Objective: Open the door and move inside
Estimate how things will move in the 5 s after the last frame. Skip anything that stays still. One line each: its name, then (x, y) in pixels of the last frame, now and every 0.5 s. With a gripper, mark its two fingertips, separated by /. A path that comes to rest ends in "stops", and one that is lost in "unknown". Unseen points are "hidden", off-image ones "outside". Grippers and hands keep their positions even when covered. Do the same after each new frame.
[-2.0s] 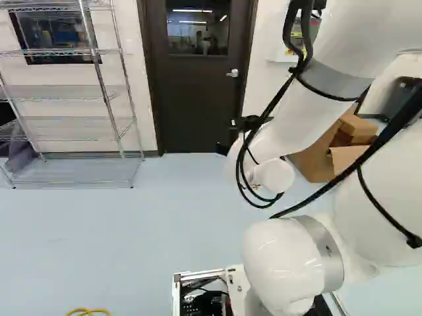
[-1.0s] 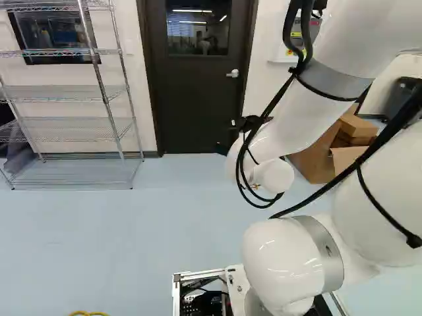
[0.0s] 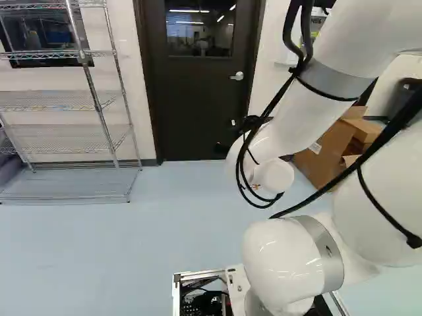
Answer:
dark door with window: (199, 77) (191, 80) (181, 83) (184, 86) (185, 90) (185, 95) (181, 100) (178, 105) stops
robot's right gripper: (218, 142)/(246, 141) (218, 142)/(246, 141) (218, 142)/(246, 141) (218, 142)/(246, 141) (218, 142)/(246, 141) (218, 142)/(246, 141) (218, 142)/(246, 141) (218, 142)/(246, 141) (218, 139)/(246, 138) (219, 130)/(247, 129) (221, 119)/(248, 119)

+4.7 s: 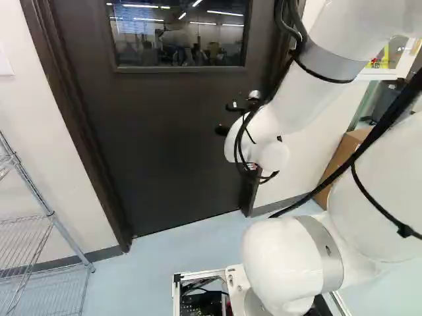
robot's right gripper: (220, 125)/(248, 125) (221, 115)/(248, 115) (224, 105)/(251, 105) (225, 96)/(252, 96) (222, 89)/(250, 87) (221, 86)/(247, 81) (219, 94)/(244, 88) (219, 101)/(243, 96) (219, 108)/(242, 103) (219, 116)/(242, 112) (218, 123)/(242, 118)

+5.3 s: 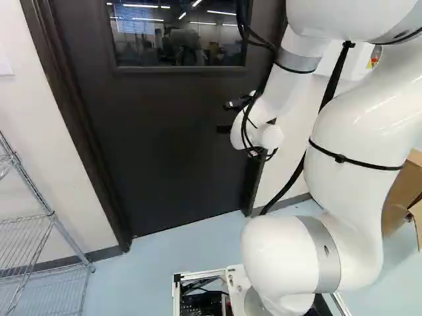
robot's right gripper: (218, 125)/(241, 120) (222, 121)/(246, 116) (223, 115)/(249, 110) (224, 108)/(250, 103) (223, 99)/(249, 93) (219, 94)/(245, 88) (218, 100)/(243, 94) (218, 106)/(242, 101) (218, 113)/(242, 108) (218, 120)/(241, 115) (217, 125)/(240, 121)

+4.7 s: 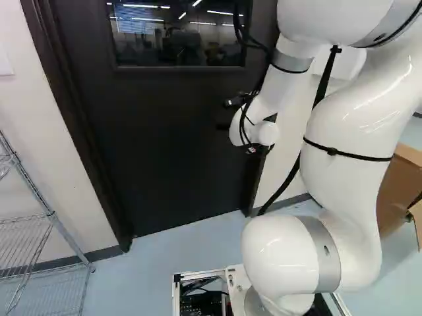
robot's right gripper: (218, 122)/(240, 118) (218, 126)/(241, 122) (224, 125)/(248, 121) (225, 119)/(250, 115) (226, 112)/(251, 108) (227, 105)/(253, 100) (227, 97)/(253, 92) (225, 94)/(250, 89) (224, 94)/(249, 89) (223, 100)/(248, 95) (223, 107)/(247, 102)

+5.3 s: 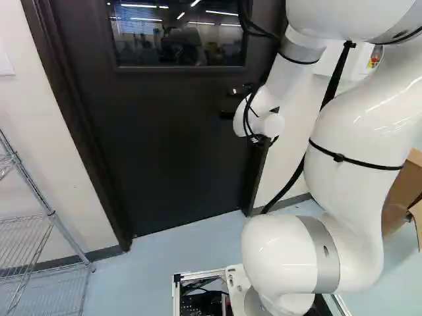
dark door with window: (177, 106) (176, 105) (175, 104) (174, 103) (171, 102) (167, 100) (164, 98) (162, 97) stops
robot's right gripper: (222, 110)/(246, 106) (221, 115)/(244, 111) (216, 114)/(238, 109) (207, 112)/(228, 106) (197, 110)/(217, 103) (189, 108)/(208, 101) (183, 107)/(201, 99) (184, 107)/(203, 99) (190, 109)/(210, 101) (196, 111)/(216, 104) (202, 113)/(224, 107)

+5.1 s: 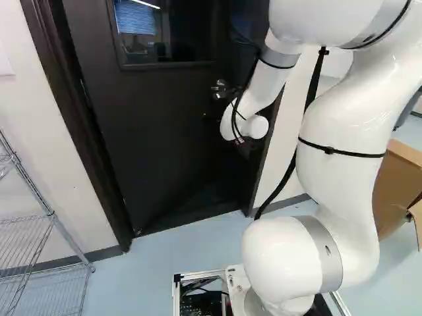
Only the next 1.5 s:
robot's right gripper: (204, 114)/(226, 107) (214, 115)/(238, 110) (227, 116)/(252, 114) (235, 119)/(262, 118)

